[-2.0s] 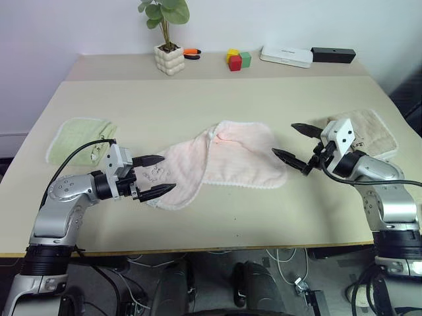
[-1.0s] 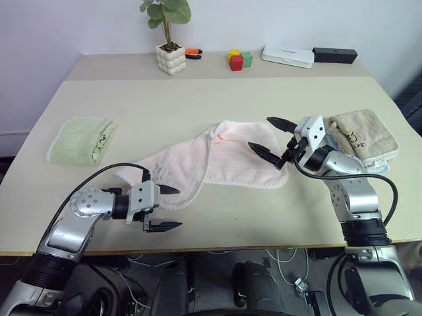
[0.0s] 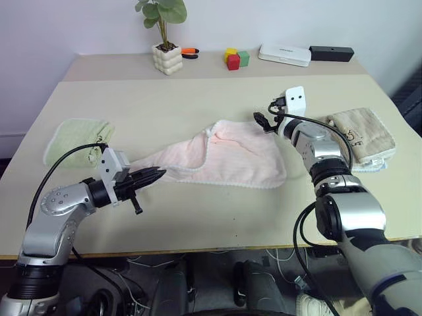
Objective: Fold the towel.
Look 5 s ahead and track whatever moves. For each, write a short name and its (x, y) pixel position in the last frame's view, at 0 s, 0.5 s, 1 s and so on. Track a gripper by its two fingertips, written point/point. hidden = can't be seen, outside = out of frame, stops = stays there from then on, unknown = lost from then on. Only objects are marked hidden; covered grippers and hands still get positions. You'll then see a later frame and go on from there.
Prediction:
pink towel: (214, 158) (214, 158) (212, 157) (199, 136) (186, 100) (198, 134) (200, 138) (200, 138) (198, 158) (195, 167) (193, 170)
left gripper: (160, 167)/(166, 171) (161, 169)/(167, 172) (154, 159)/(160, 161) (118, 103)/(124, 104) (97, 61)/(101, 62) (123, 136)/(127, 138) (119, 137)/(123, 140) (121, 138)/(126, 141) (107, 167)/(112, 171) (103, 168)/(109, 172) (102, 151)/(108, 154)
right gripper: (267, 115)/(254, 113) (263, 122)/(250, 129) (261, 122)/(256, 124) (263, 98)/(259, 100) (268, 76)/(264, 79) (266, 138)/(262, 143) (268, 141)/(258, 167) (259, 152)/(258, 156) (274, 178)/(275, 183) (278, 175)/(277, 180) (278, 156)/(274, 162)

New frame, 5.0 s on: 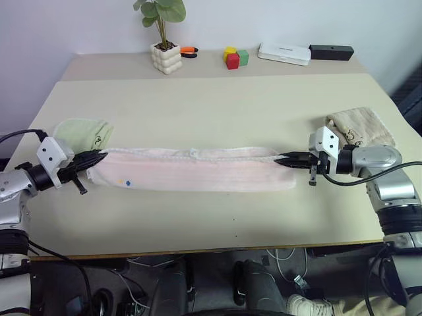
left gripper: (102, 150)/(108, 153) (106, 145)/(112, 148) (111, 148)/(118, 150) (108, 138)/(127, 152) (130, 135)/(134, 137) (166, 148)/(170, 148) (123, 146)/(128, 146) (123, 129)/(146, 139) (156, 138)/(166, 157) (170, 146)/(174, 167) (164, 146)/(171, 168)
right gripper: (278, 155)/(274, 161) (275, 140)/(271, 145) (273, 140)/(268, 146) (276, 128)/(264, 148) (266, 123)/(260, 128) (250, 144)/(246, 146) (269, 139)/(263, 140) (299, 132)/(279, 126) (309, 170)/(298, 154) (298, 186)/(290, 166) (289, 177)/(283, 159)

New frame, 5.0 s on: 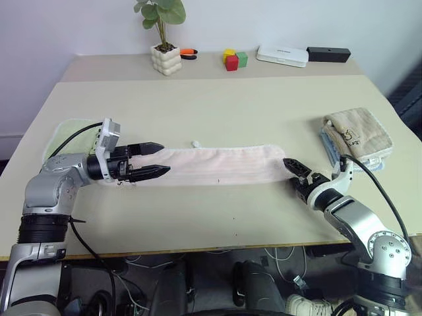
pink towel: (198, 166) (199, 165) (220, 169) (206, 167) (193, 168) stops
left gripper: (164, 146)/(171, 168) (161, 147)/(169, 168) (162, 142)/(170, 162) (159, 144)/(168, 165) (153, 149)/(164, 172) (150, 150)/(160, 173) (148, 149)/(160, 171) (164, 141)/(174, 163) (162, 145)/(172, 167) (160, 147)/(171, 169) (150, 159)/(164, 174)
right gripper: (289, 178)/(283, 159) (289, 170)/(288, 166) (311, 166)/(309, 162) (252, 156)/(249, 153) (208, 172)/(204, 172) (202, 176)/(199, 176) (205, 172)/(188, 182) (231, 132)/(220, 136) (218, 155)/(215, 157) (220, 153)/(203, 171) (231, 124)/(212, 145)

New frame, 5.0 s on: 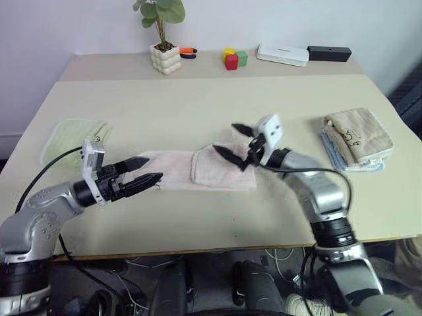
pink towel: (192, 169) (193, 169) (195, 168) (198, 168) (210, 166) (220, 164) (227, 163) (233, 163) (233, 164) stops
left gripper: (150, 159)/(164, 174) (136, 177)/(144, 175) (135, 179)/(137, 175) (146, 174)/(148, 171) (172, 160)/(176, 159) (199, 154)/(205, 159) (223, 162)/(231, 175) (247, 170)/(257, 192) (242, 162)/(250, 179) (232, 150)/(238, 157) (223, 146)/(228, 148)
right gripper: (231, 124)/(212, 145) (239, 133)/(228, 163) (237, 133)/(227, 164) (240, 130)/(228, 160) (264, 137)/(250, 165) (276, 137)/(261, 164) (285, 134)/(268, 161) (294, 132)/(275, 159) (280, 134)/(264, 154) (257, 146)/(249, 154) (249, 150)/(243, 152)

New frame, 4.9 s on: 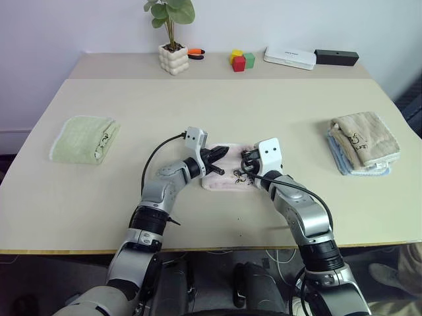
pink towel: (234, 167) (233, 167) (231, 167) (231, 167) (231, 167) (232, 166) (242, 164) (242, 156) (206, 132) (157, 106) (115, 99)
left gripper: (226, 147)/(229, 147) (213, 144)/(223, 148) (200, 140)/(217, 149) (186, 140)/(202, 149) (192, 160)/(202, 164) (205, 169)/(213, 166) (218, 167)/(224, 164) (218, 157)/(222, 154) (188, 135)/(191, 132) (150, 109)/(152, 103) (107, 100)/(109, 94)
right gripper: (245, 151)/(241, 153) (264, 145)/(250, 148) (283, 140)/(258, 144) (286, 131)/(263, 136) (282, 127)/(261, 140) (279, 127)/(259, 143) (280, 126)/(259, 142) (286, 127)/(265, 144) (285, 128)/(265, 149) (268, 132)/(253, 157) (266, 134)/(252, 160)

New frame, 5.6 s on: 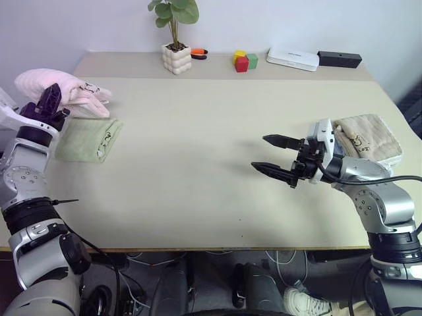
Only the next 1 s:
pink towel: (64, 92) (71, 121) (69, 130)
left gripper: (56, 90)/(57, 83) (69, 138)/(70, 132) (74, 151)/(77, 140)

